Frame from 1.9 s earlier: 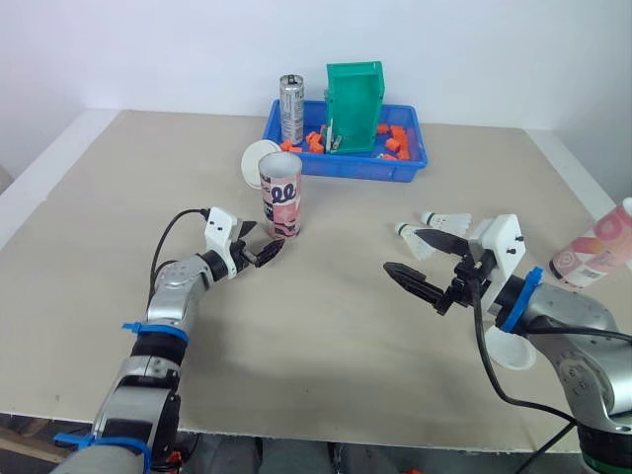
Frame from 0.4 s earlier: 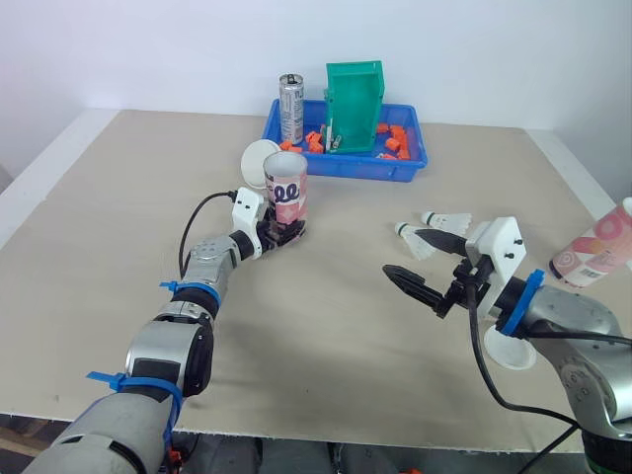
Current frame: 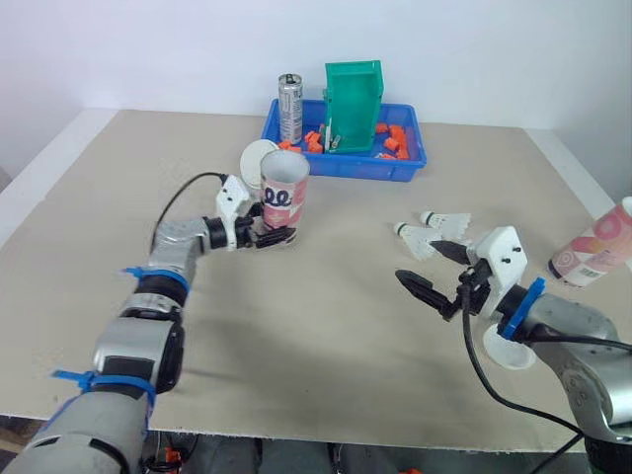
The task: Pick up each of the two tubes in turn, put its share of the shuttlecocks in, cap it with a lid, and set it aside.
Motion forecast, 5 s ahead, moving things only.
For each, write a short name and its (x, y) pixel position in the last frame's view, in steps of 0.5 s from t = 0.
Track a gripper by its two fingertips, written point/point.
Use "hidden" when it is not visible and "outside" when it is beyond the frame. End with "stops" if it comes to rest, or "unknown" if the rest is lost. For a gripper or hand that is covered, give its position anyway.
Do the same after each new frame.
pink tube with dark lettering: (283, 196) (251, 258) (234, 276) (252, 288) (258, 281) (266, 280) (273, 278) stops
white shuttlecock: (417, 239) (417, 239) (417, 239) (411, 219) (384, 244) (341, 258) (307, 270) hidden hidden hidden hidden
white shuttlecock: hidden (486, 256) (486, 256) (486, 256) (486, 256) hidden hidden (486, 256) (486, 256) (454, 254) (402, 250)
left gripper: (270, 206)/(296, 230) (237, 251)/(239, 293) (225, 269)/(217, 311) (242, 274)/(231, 314) (244, 271)/(237, 312) (253, 270)/(247, 311) (260, 270)/(255, 311) stops
right gripper: (430, 243)/(395, 273) (428, 247)/(389, 263) (417, 240)/(387, 248) (406, 225)/(398, 227) (387, 253)/(377, 261) (340, 257)/(338, 279) (319, 249)/(321, 286) (457, 238)/(439, 265) (514, 252)/(488, 266) (472, 257)/(452, 269) (418, 258)/(406, 268)

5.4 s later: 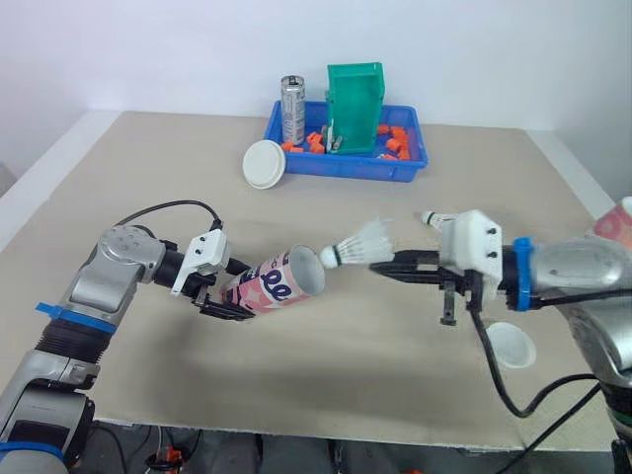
white shuttlecock: (359, 248) (322, 266) hidden hidden hidden hidden hidden hidden hidden hidden hidden
white shuttlecock: (445, 224) (445, 224) (445, 224) (445, 224) (445, 224) (444, 221) (441, 214) (355, 251) (320, 263) (294, 274) (298, 273)
right gripper: (375, 259)/(369, 267) (337, 273)/(332, 285) (375, 264)/(367, 276) (433, 249)/(419, 261) (462, 237)/(445, 249) (452, 229)/(438, 238) (447, 226)/(440, 231) (375, 259)/(370, 269) (339, 269)/(336, 277) (317, 251)/(333, 305) (320, 254)/(325, 267)

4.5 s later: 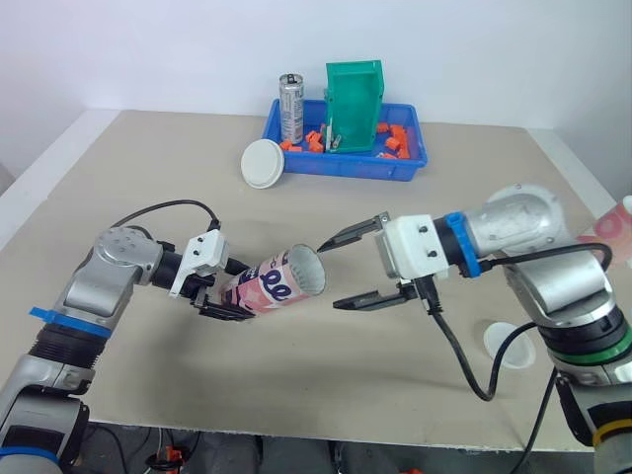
pink tube with dark lettering: (274, 279) (277, 279) (278, 277) (278, 274) (278, 270) (316, 269) (327, 269) (309, 276) stops
white shuttlecock: (294, 274) (298, 273) (297, 269) (295, 264) (293, 259) (324, 253) (330, 251) (309, 259) stops
translucent white lid: (508, 345) (508, 345) (508, 345) (508, 345) (508, 345) (508, 345) (506, 344) (502, 341) (496, 334) (469, 301) (441, 268)
left gripper: (258, 273)/(256, 316) (261, 273)/(259, 316) (262, 270)/(261, 314) (262, 268)/(263, 311) (263, 265)/(264, 308) (303, 271)/(311, 308) (320, 275)/(333, 308) (306, 282)/(320, 316) stops
right gripper: (317, 251)/(333, 305) (320, 254)/(325, 267) (323, 252)/(325, 257) (326, 248)/(328, 254) (329, 245)/(331, 251) (390, 249)/(390, 255) (442, 263)/(442, 273) (496, 290)/(495, 315) (490, 287)/(488, 314) (462, 263)/(460, 281) (433, 239)/(432, 248)

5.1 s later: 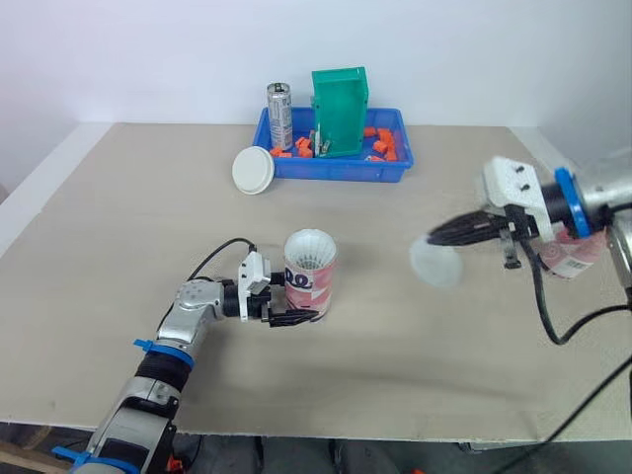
translucent white lid: (436, 262) (356, 250) (328, 239) (319, 238) (323, 244) (319, 248) stops
right gripper: (428, 234)/(427, 241) (340, 223)/(342, 230) (309, 213)/(312, 220) (299, 213)/(303, 220) (300, 223)/(305, 229) (289, 233)/(299, 246) (287, 224)/(302, 243) (309, 215)/(314, 225) (305, 252)/(310, 257) (311, 242)/(319, 257) (349, 211)/(364, 267)

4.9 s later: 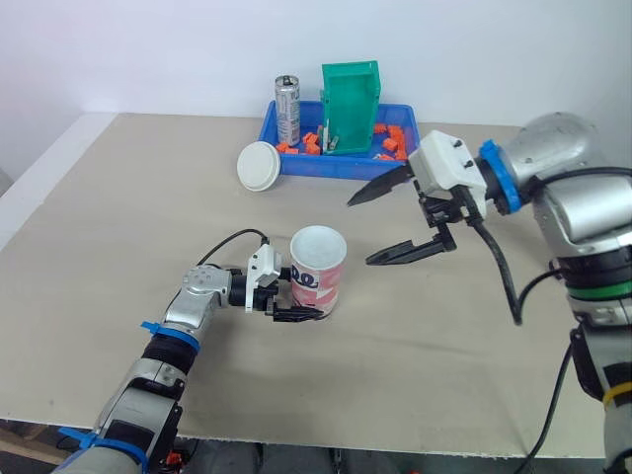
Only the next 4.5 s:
pink tube with dark lettering: (317, 272) (317, 272) (315, 270) (311, 268) (306, 269) (299, 271) (346, 253) (503, 214) (531, 232) (534, 234)
translucent white lid: (318, 247) (318, 245) (316, 243) (312, 242) (307, 243) (300, 246) (351, 228) (521, 182) (553, 201) (561, 205)
left gripper: (312, 275)/(325, 313) (311, 274)/(322, 314) (262, 272)/(267, 311) (245, 260)/(253, 302) (232, 252)/(244, 297) (240, 255)/(250, 302) (274, 246)/(282, 295) (337, 231)/(343, 277) (361, 225)/(370, 267) (365, 207)/(376, 252)
right gripper: (347, 204)/(365, 262) (360, 236)/(359, 290) (366, 253)/(364, 305) (338, 254)/(333, 302) (313, 257)/(304, 301) (304, 261)/(291, 302) (352, 250)/(333, 275) (512, 214)/(476, 227) (537, 240)/(500, 248) (528, 273)/(489, 277)

